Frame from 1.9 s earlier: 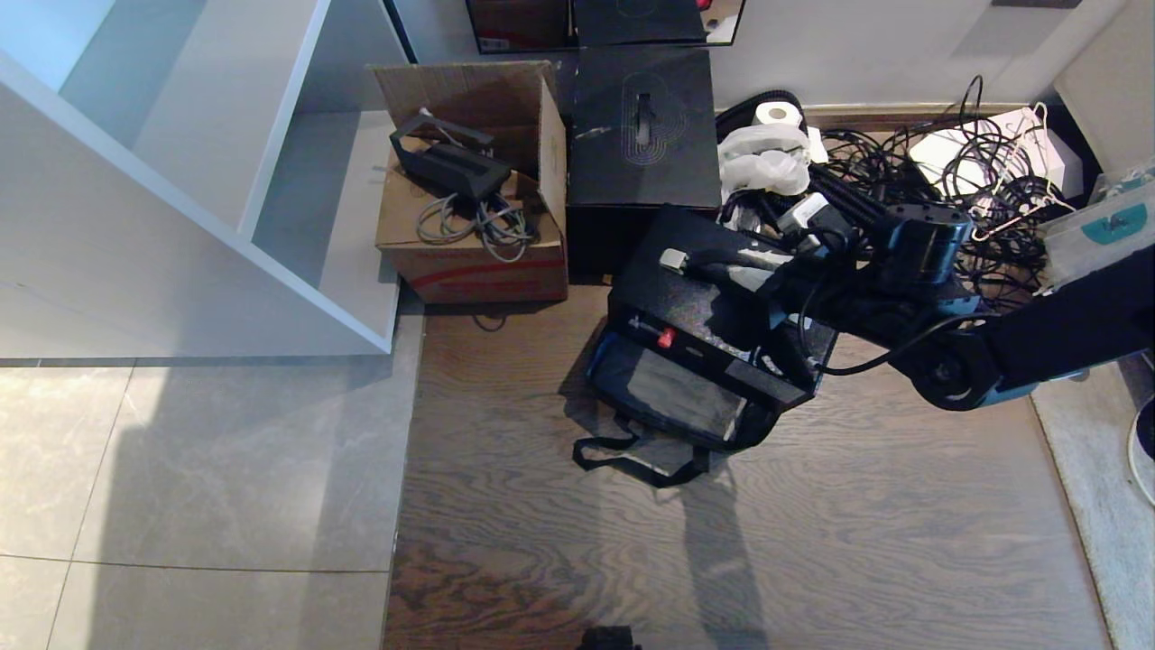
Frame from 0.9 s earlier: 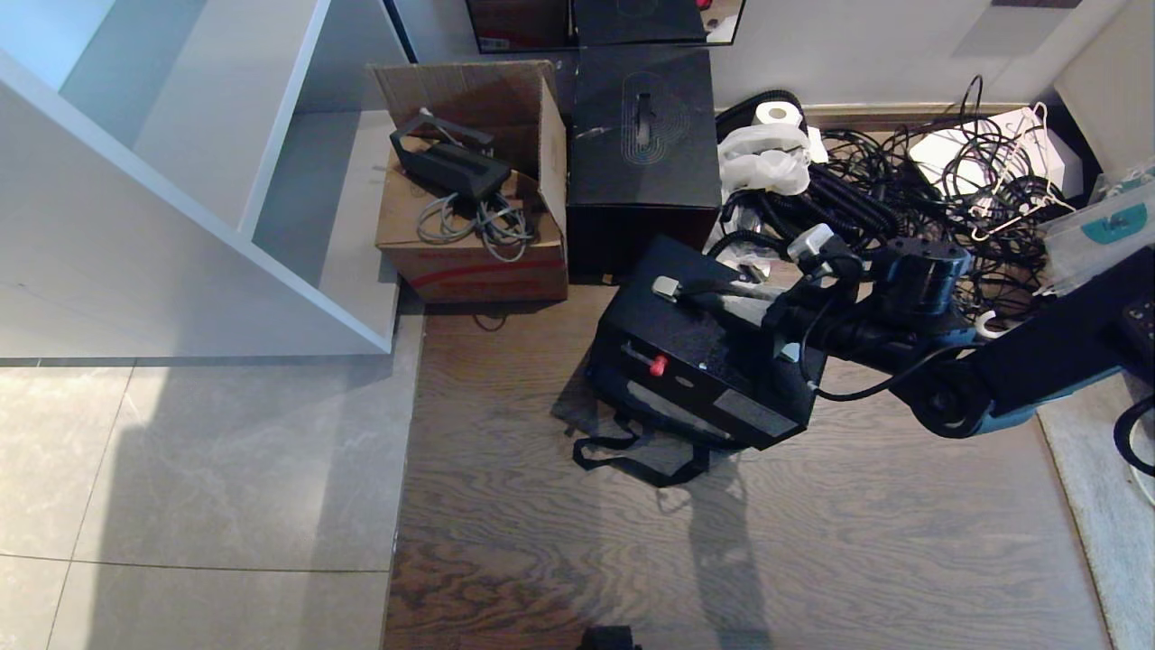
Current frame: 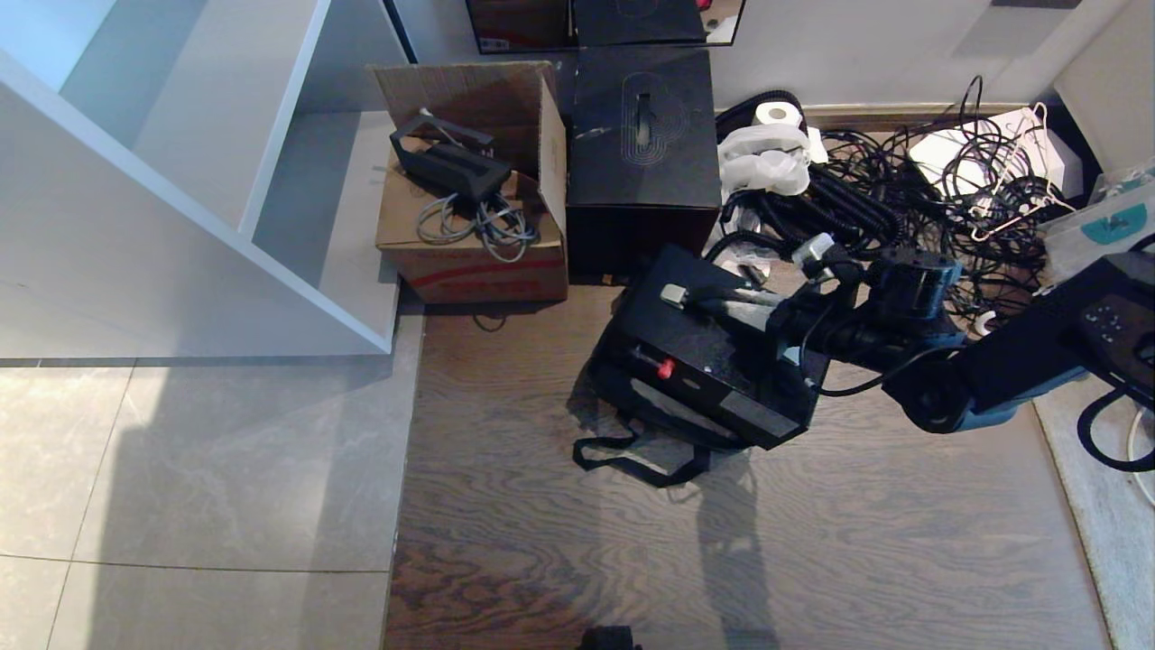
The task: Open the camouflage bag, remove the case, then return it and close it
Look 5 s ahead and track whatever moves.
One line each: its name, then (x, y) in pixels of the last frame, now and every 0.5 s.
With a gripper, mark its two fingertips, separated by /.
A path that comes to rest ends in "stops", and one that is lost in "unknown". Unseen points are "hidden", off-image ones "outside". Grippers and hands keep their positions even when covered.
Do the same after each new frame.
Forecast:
black case with handle: (709, 348) (704, 333) (702, 337) (700, 342) (697, 352) (694, 358) (692, 360) (688, 365) stops
robot's right gripper: (728, 281)/(734, 274) (725, 264)/(731, 258) (718, 273)/(724, 268) (719, 277)/(726, 272) (716, 290)/(723, 285) (712, 294)/(719, 288) (715, 298)/(722, 294) (690, 322)/(714, 306) (697, 355)/(739, 337) (753, 361)/(813, 377) (770, 392)/(836, 416)

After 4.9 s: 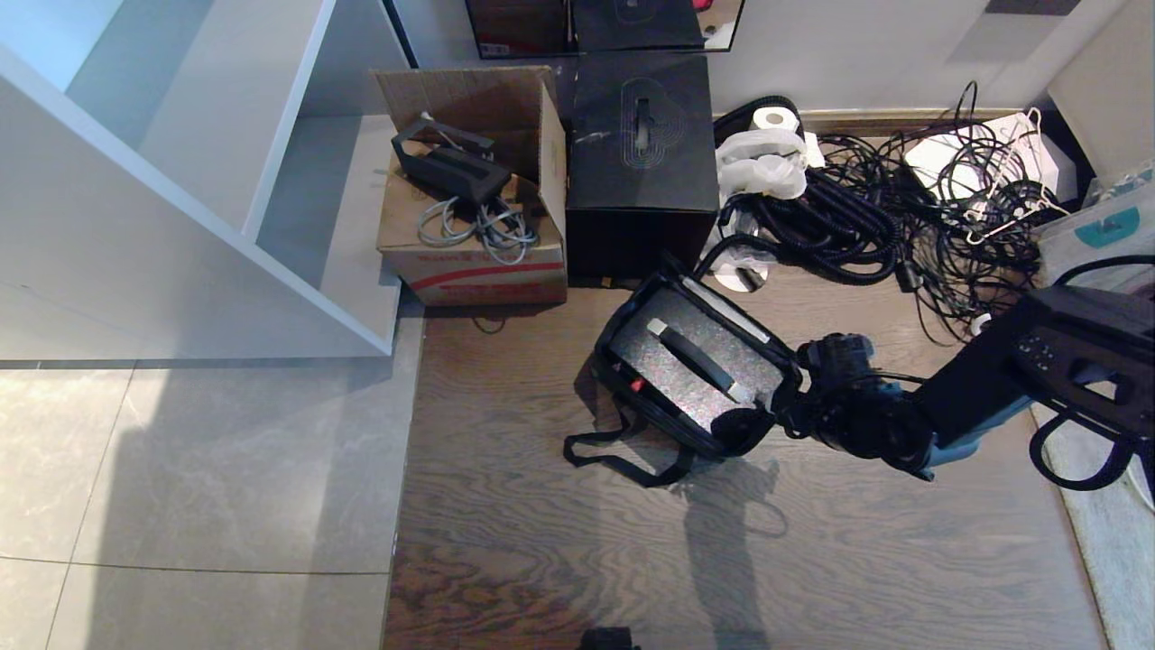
black case with handle: (689, 370) (689, 370) (689, 370) (684, 378) (677, 383) (681, 402) stops
camouflage bag with red lining: (684, 374) (684, 374) (684, 374) (682, 382) (677, 392) (683, 405) stops
robot's right gripper: (772, 389)/(838, 411) (761, 406)/(825, 429) (773, 423)/(802, 434) (756, 444)/(757, 445) (732, 466)/(734, 466) (721, 480)/(739, 481) (757, 443)/(814, 448) (844, 433)/(920, 423) (856, 448)/(939, 434) (900, 472)/(996, 451) (949, 482)/(1061, 469)

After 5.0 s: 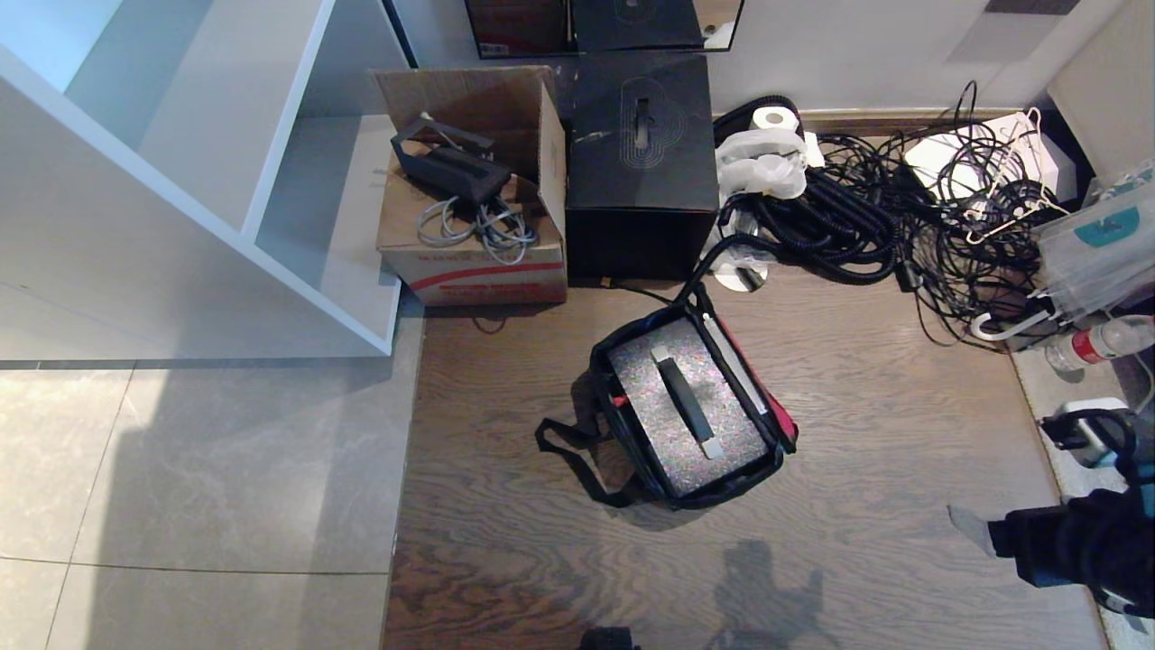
black case with handle: (682, 406) (682, 406) (682, 406) (682, 406) (682, 406) (682, 406) (682, 406) (683, 405) (685, 398) (688, 391) (690, 384)
camouflage bag with red lining: (684, 408) (684, 408) (684, 408) (684, 408) (684, 408) (684, 408) (684, 408) (684, 406) (686, 398) (687, 390) (688, 383)
robot's right gripper: (949, 482)/(1061, 469) (915, 435)/(1020, 435) (829, 378)/(913, 378) (830, 439)/(905, 418) (823, 467)/(897, 455) (771, 426)/(836, 414) (754, 415)/(817, 405) (761, 421)/(825, 411) (775, 421)/(817, 415) (793, 409)/(795, 409) (790, 345)/(792, 344)

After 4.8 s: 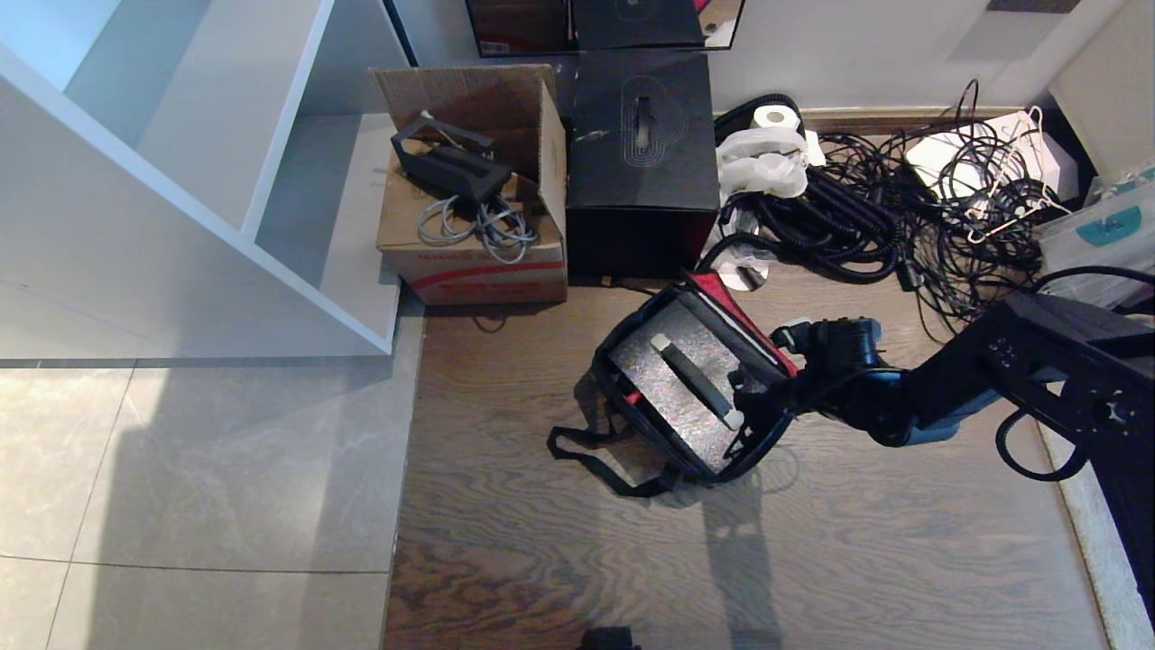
robot's right gripper: (795, 370)/(797, 369) (776, 340)/(790, 334) (742, 356)/(783, 335) (686, 417)/(736, 390) (660, 461)/(714, 436) (663, 458)/(697, 443) (692, 458)/(694, 458) (700, 509)/(701, 509) (714, 475)/(721, 474) (789, 378)/(829, 402) (841, 345)/(859, 398)

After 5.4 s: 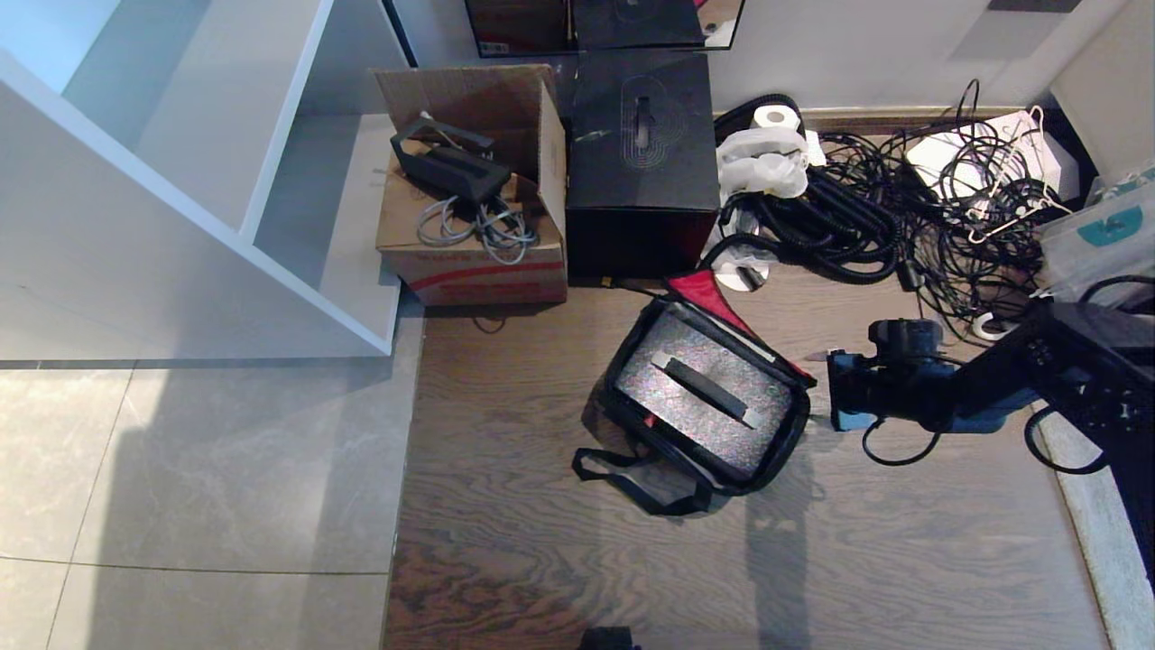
camouflage bag with red lining: (697, 395) (697, 395) (697, 395) (697, 395) (697, 395) (701, 392) (710, 381) (717, 367) (716, 368) (708, 379) (700, 391)
robot's right gripper: (818, 344)/(821, 400) (805, 342)/(807, 395) (821, 337)/(822, 391) (817, 334)/(817, 381) (812, 363)/(813, 371) (827, 352)/(827, 353) (851, 340)/(852, 341) (839, 409)/(857, 410) (810, 417)/(865, 421) (889, 370)/(954, 414) (838, 351)/(873, 406)

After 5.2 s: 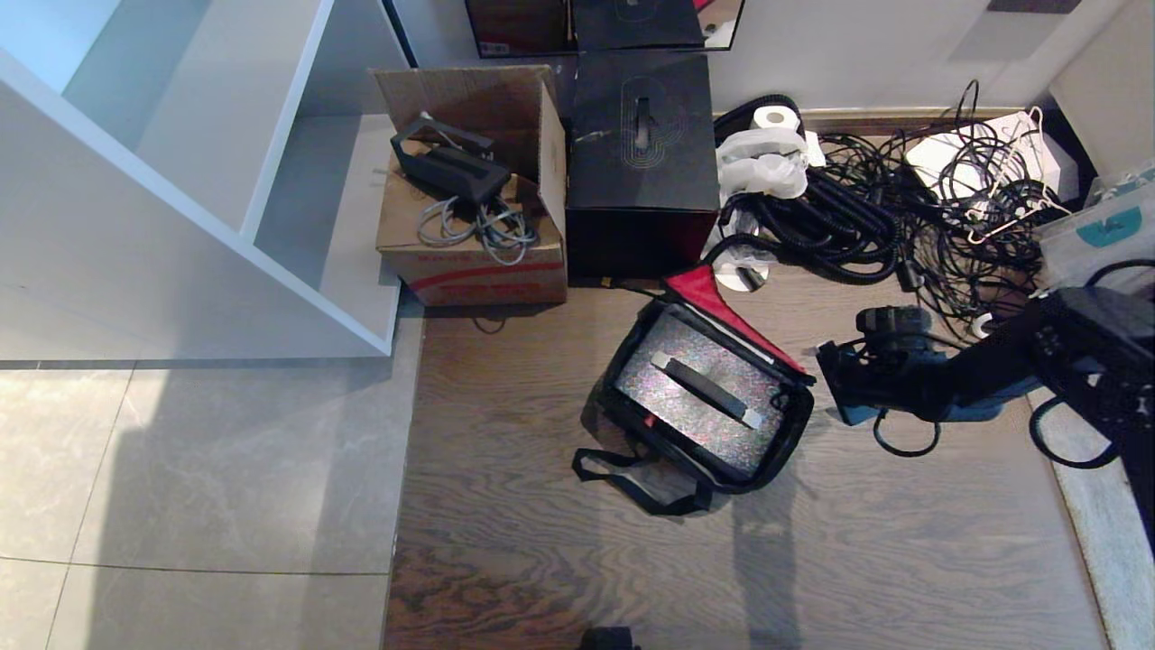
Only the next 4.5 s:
black case with handle: (700, 395) (700, 395) (700, 395) (700, 395) (700, 395) (694, 413) (688, 430) stops
camouflage bag with red lining: (697, 395) (697, 395) (697, 396) (697, 397) (697, 397) (699, 404) (702, 412) (695, 424) stops
robot's right gripper: (811, 341)/(834, 395) (796, 347)/(807, 384) (810, 356)/(811, 358) (818, 367)/(819, 368) (768, 365)/(770, 366) (756, 423)/(758, 422) (699, 449)/(727, 444) (612, 475)/(669, 476) (718, 414)/(787, 435) (840, 412)/(919, 448)

